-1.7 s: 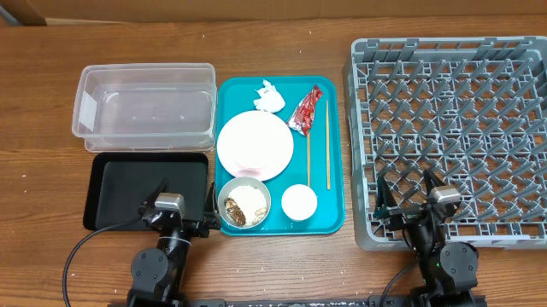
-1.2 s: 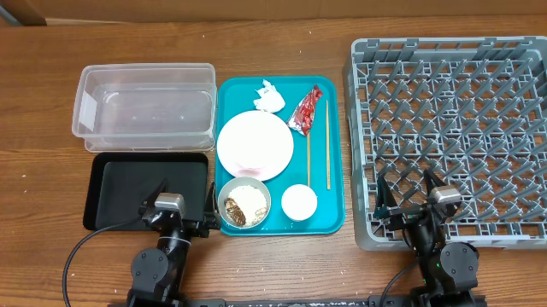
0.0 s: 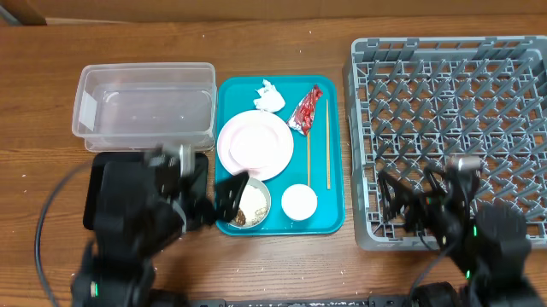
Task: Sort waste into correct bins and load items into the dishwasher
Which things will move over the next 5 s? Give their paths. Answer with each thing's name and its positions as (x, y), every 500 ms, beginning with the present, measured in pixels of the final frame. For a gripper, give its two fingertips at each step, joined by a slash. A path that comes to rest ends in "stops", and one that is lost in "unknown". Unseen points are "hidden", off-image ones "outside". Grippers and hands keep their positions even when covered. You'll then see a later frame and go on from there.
white cup: (299, 202) (299, 202) (299, 202) (301, 195) (304, 175) (308, 154) (325, 156) (351, 172) (377, 189) (385, 192) (383, 190)
robot's left gripper: (206, 162)/(245, 175) (266, 170)/(301, 181) (267, 196)/(293, 207) (285, 193)/(285, 193) (279, 131)/(279, 131) (298, 145)/(298, 145) (285, 139)/(285, 133) (235, 139)/(262, 140) (226, 143)/(265, 150) (217, 156)/(259, 161) (211, 165)/(256, 172)
robot's right gripper: (381, 175)/(423, 169) (356, 149)/(392, 146) (379, 147)/(414, 160) (378, 149)/(412, 163) (348, 145)/(362, 135) (303, 164)/(309, 145) (329, 152)/(335, 143) (396, 188)/(415, 205) (381, 187)/(405, 202) (381, 166)/(415, 185) (338, 161)/(368, 166)

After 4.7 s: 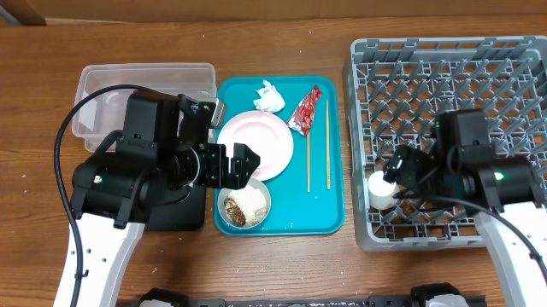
grey bowl: (244, 203) (244, 203) (244, 203) (227, 194) (210, 186) (193, 179) (177, 173) (171, 171) (178, 181) (177, 180) (227, 178)
brown food piece: (235, 211) (235, 211) hidden hidden (201, 195) (185, 197) (164, 198) (154, 204) stops
white rice: (247, 205) (247, 205) hidden hidden (208, 188) (192, 195) (171, 203) (165, 205) (158, 195) stops
robot's left gripper: (216, 156)/(258, 161) (210, 178)/(256, 186) (263, 203)/(285, 211) (268, 210)/(268, 210) (248, 186)/(249, 186) (188, 179)/(188, 178) (171, 169)/(170, 169) (168, 165)/(168, 165) (176, 176)/(176, 176) (177, 178)/(177, 178) (229, 180)/(230, 180)
robot's right gripper: (386, 168)/(421, 187) (320, 172)/(352, 175) (333, 150)/(367, 164) (333, 152)/(369, 167) stops

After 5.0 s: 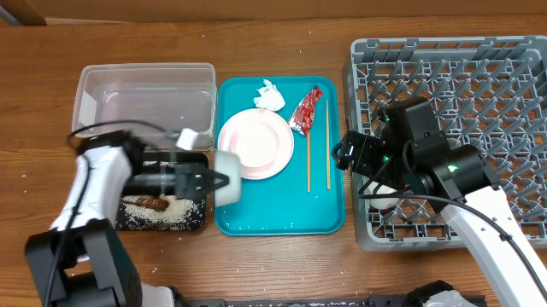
grey bowl: (227, 178) (248, 195) (265, 207) stops
crumpled white napkin: (269, 97) (269, 97) (269, 97) hidden hidden (191, 84) (189, 105) (188, 110) stops
red wrapper: (305, 110) (305, 110) (305, 110) (305, 110) (305, 110) (305, 110) (305, 110) (305, 109) (304, 107) (298, 99) (297, 97)
robot's left gripper: (229, 180)/(230, 180) (270, 209)/(271, 209) (258, 198)/(276, 202) (248, 80)/(282, 85) (266, 104)/(284, 109) (230, 78)/(231, 78) (191, 81)/(228, 74) (297, 91)/(323, 105) (307, 102)/(307, 102) (233, 65)/(233, 65) (300, 73)/(322, 90)

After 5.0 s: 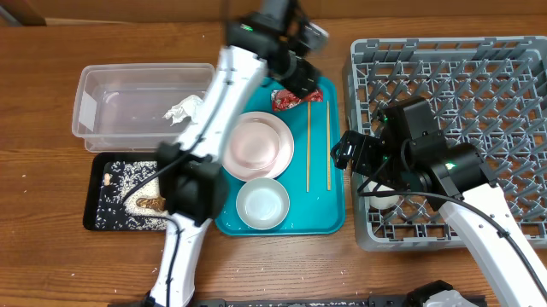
red wrapper: (297, 97) (299, 99) (271, 82) (205, 101) (182, 127) (179, 135) stops
robot's left gripper: (295, 71)/(318, 88) (303, 94)/(312, 102) (290, 93)/(290, 93) (198, 92)/(198, 92) (152, 97)/(197, 100) (147, 102)/(205, 112) (159, 142)/(218, 154) (127, 84)/(199, 114) (124, 141)/(191, 166) (134, 182)/(195, 200) (163, 175)/(211, 190)

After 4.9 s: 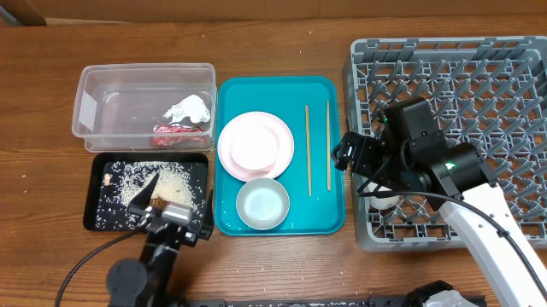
wooden chopstick: (309, 150) (309, 150) (309, 150) (309, 150) (309, 150) (309, 151) (319, 128) (349, 104) (373, 125) stops
wooden chopstick: (328, 145) (328, 145) (328, 145) (328, 145) (328, 145) (328, 145) (328, 145) (328, 145) (328, 145) (328, 139) (327, 123)
robot's right gripper: (334, 154)/(373, 171) (334, 154)/(373, 171) (334, 154)/(373, 171) (284, 167)/(322, 172) (301, 157)/(330, 158) (304, 165)/(317, 164) (315, 161)/(315, 161) (367, 108)/(368, 108) (348, 127)/(364, 125) (315, 144)/(332, 142) (320, 153)/(330, 151)

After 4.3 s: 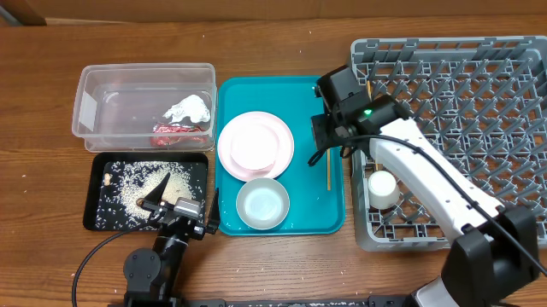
grey bowl: (262, 204) (262, 204) (262, 204) (262, 204) (262, 204) (262, 204) (266, 207) (269, 210) (273, 212) stops
wooden chopstick: (328, 145) (328, 129) (327, 114) (340, 89) (356, 107) (373, 126) stops
small pink dish: (254, 146) (254, 146) (254, 146) (254, 146) (254, 146) (254, 146) (318, 129) (382, 112) (446, 96) (466, 110) (475, 117)
robot's right gripper: (316, 132)/(335, 129) (318, 150)/(332, 148) (318, 160)/(319, 160) (348, 102)/(348, 102) (364, 130)/(371, 130) (286, 143)/(304, 139) (278, 155)/(281, 155) (317, 138)/(318, 138) (484, 106)/(484, 107) (498, 130)/(499, 131) (483, 128)/(483, 128)

